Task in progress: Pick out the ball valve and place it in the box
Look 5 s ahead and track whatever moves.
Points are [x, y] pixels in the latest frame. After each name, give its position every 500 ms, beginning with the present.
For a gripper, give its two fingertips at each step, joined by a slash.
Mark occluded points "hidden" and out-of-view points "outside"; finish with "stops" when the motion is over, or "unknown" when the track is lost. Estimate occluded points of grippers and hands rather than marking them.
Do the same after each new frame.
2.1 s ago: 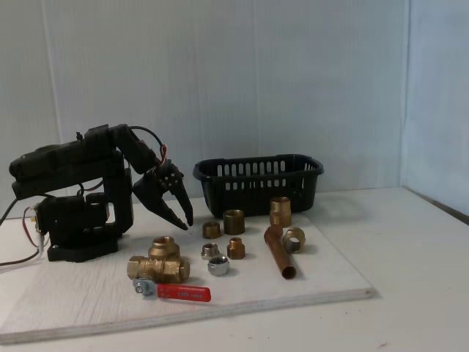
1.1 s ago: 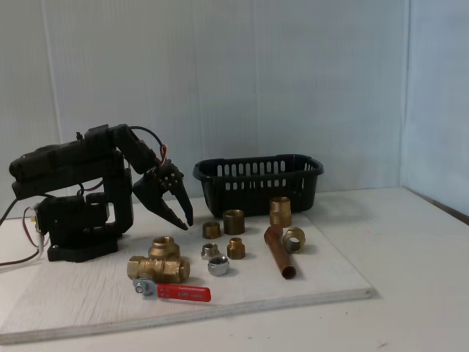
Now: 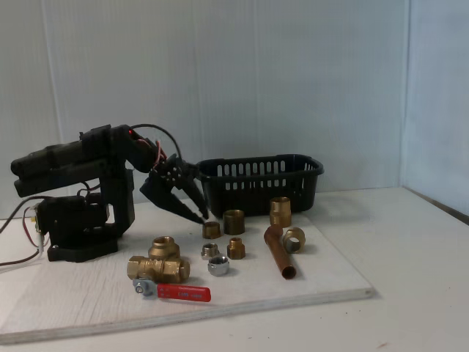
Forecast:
gripper: [204, 222]/[204, 222] [226, 184]/[226, 184] [191, 99]/[191, 99] [215, 88]/[215, 88] [229, 150]/[229, 150] [229, 182]/[229, 182] [205, 188]/[206, 188] [181, 194]/[182, 194] [167, 211]/[168, 211] [157, 218]/[198, 217] [166, 231]/[207, 229]

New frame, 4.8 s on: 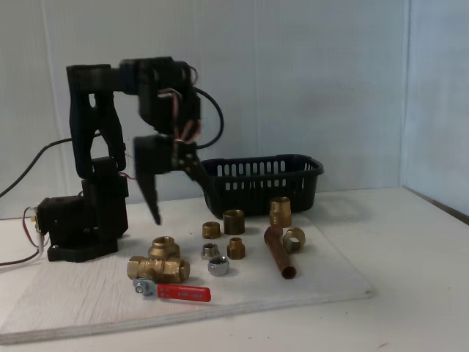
gripper: [161, 223]/[202, 222] [166, 239]/[205, 235] [158, 243]/[196, 236] [145, 255]/[183, 246] [145, 269]/[185, 259] [139, 267]/[177, 255] [130, 266]/[168, 253] [131, 279]/[168, 266] [132, 287]/[169, 273] [133, 290]/[160, 280] [134, 290]/[157, 281]

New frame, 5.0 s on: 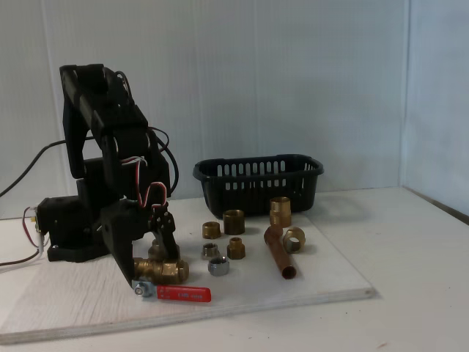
brass ball valve with red handle: [165, 279] [163, 265] [147, 277] stops
gripper: [134, 290]/[157, 281] [133, 264]/[155, 256] [135, 242]/[146, 238] [136, 242]/[166, 231] [121, 245]/[162, 233] [125, 255]/[171, 252] [123, 258]/[167, 259] [127, 263]/[171, 264] [126, 268]/[169, 271] [127, 273]/[170, 276] [129, 275]/[171, 278]

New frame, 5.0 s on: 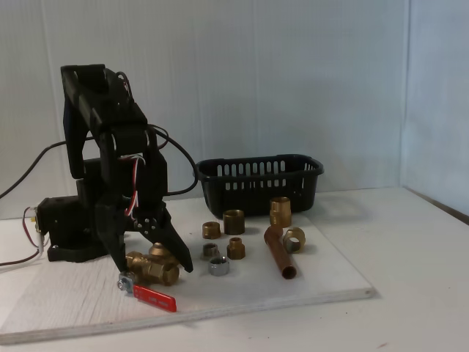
brass ball valve with red handle: [149, 278] [147, 278] [147, 278] [147, 278] [151, 276] [165, 261] [180, 246] [196, 225] [220, 202] [243, 181] [254, 157]
gripper: [129, 275]/[171, 278] [128, 282]/[170, 285] [129, 282]/[171, 287] [129, 282]/[168, 287] [132, 283]/[169, 287] [146, 269]/[184, 271] [154, 254]/[190, 256] [168, 223]/[203, 224] [195, 204]/[229, 205] [214, 189]/[244, 188] [231, 169]/[259, 164]

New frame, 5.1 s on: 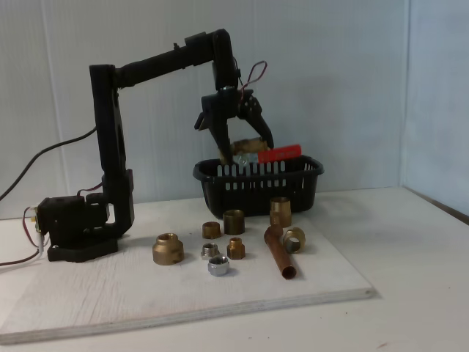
brass ball valve with red handle: [256, 153] [254, 140] [255, 150] [256, 161] [257, 161] [253, 160] [256, 181] [255, 186] [254, 197] stops
gripper: [234, 165]/[260, 158] [233, 153]/[258, 146] [229, 160]/[252, 154] [237, 173]/[259, 167] [239, 172]/[260, 165] [235, 170]/[256, 164] [235, 189]/[256, 185] [235, 189]/[256, 185] [239, 186]/[263, 181] [240, 186]/[264, 180] [248, 165]/[274, 158]

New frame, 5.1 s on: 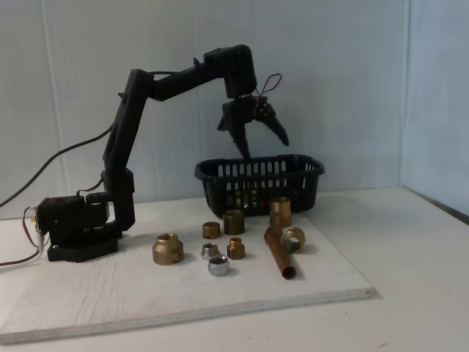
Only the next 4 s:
gripper: [252, 164]/[279, 157] [268, 175]/[271, 174] [240, 165]/[240, 165] [209, 179]/[209, 179] [207, 194]/[207, 194] [209, 214]/[209, 214] [207, 216]/[207, 216] [197, 224]/[197, 224] [197, 224]/[197, 224]

